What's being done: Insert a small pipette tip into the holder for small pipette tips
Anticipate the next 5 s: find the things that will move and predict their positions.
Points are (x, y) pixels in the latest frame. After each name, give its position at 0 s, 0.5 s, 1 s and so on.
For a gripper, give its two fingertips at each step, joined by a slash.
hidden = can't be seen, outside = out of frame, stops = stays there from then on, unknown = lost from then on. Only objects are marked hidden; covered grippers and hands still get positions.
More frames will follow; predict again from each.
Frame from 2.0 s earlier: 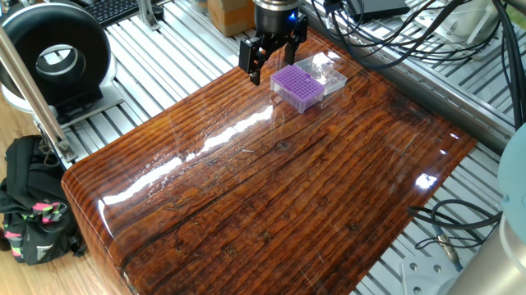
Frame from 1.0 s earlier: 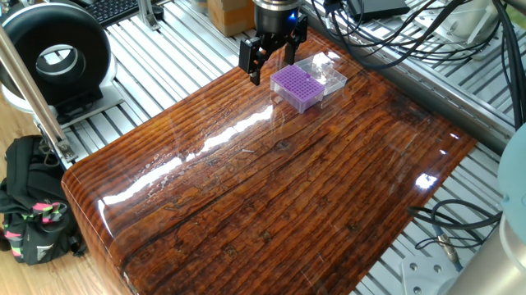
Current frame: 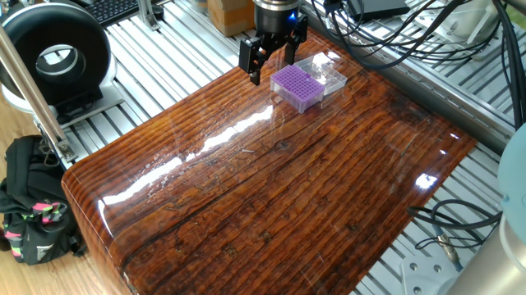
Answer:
gripper: (294, 86)/(294, 86) (290, 86)/(290, 86) (271, 96)/(271, 96) (254, 107)/(255, 106) (256, 111)/(256, 111) (255, 114)/(255, 114) (259, 118)/(259, 118) (268, 126)/(268, 125) (273, 129)/(273, 128) (282, 132)/(282, 131) (325, 112)/(325, 112)

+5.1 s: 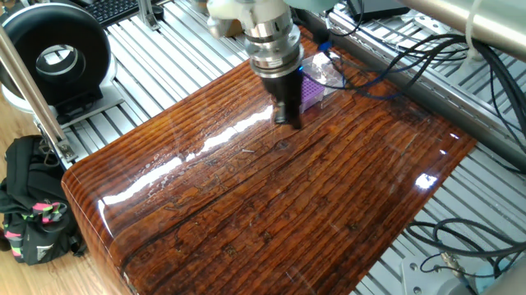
gripper: (325, 110)/(325, 110) (299, 114)/(299, 114) (267, 126)/(267, 125) (252, 127)/(253, 126) (254, 118)/(254, 113) (247, 130)/(247, 127) (242, 135)/(242, 130) (247, 141)/(248, 132) (246, 149)/(248, 137) (247, 148)/(248, 137) (252, 142)/(253, 132)

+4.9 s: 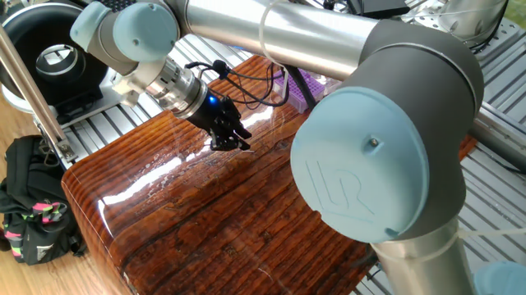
gripper: (246, 149)/(247, 137) (248, 147)/(249, 136) (251, 142)/(252, 132) (236, 147)/(237, 135) (241, 143)/(242, 131) (247, 141)/(247, 129) (245, 143)/(246, 132) (240, 148)/(242, 137) stops

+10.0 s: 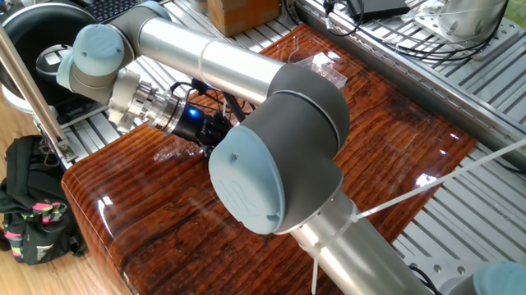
small clear pipette tip: hidden hidden hidden hidden hidden hidden hidden (244, 116) (242, 118) (219, 122) (219, 122)
gripper: (247, 151)/(247, 144) (247, 151)/(248, 146) (247, 150)/(248, 147) (247, 149)/(248, 147) (246, 143)/(247, 142) (242, 128)/(242, 127) (246, 109)/(246, 109) (245, 107)/(245, 107) (237, 117)/(237, 117) (217, 120)/(217, 119) (222, 106)/(222, 106)

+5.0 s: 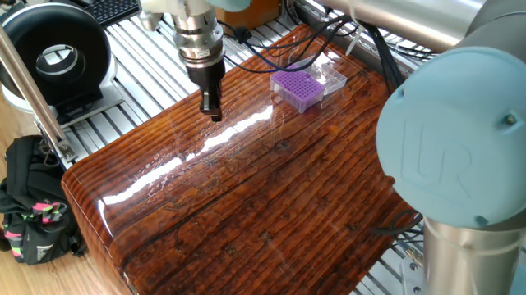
small clear pipette tip: (219, 122) (220, 113) (242, 98) (234, 99) (231, 95) (246, 89) (252, 87) (256, 87) (256, 87) (252, 86) (248, 86)
gripper: (217, 120)/(217, 120) (222, 107)/(222, 107) (238, 96)/(238, 96) (236, 98)/(236, 98) (227, 95)/(227, 94) (229, 92)/(229, 92) (243, 86)/(243, 86) (249, 85)/(249, 85) (254, 85)/(254, 84) (253, 87)/(253, 86) (245, 84)/(245, 83)

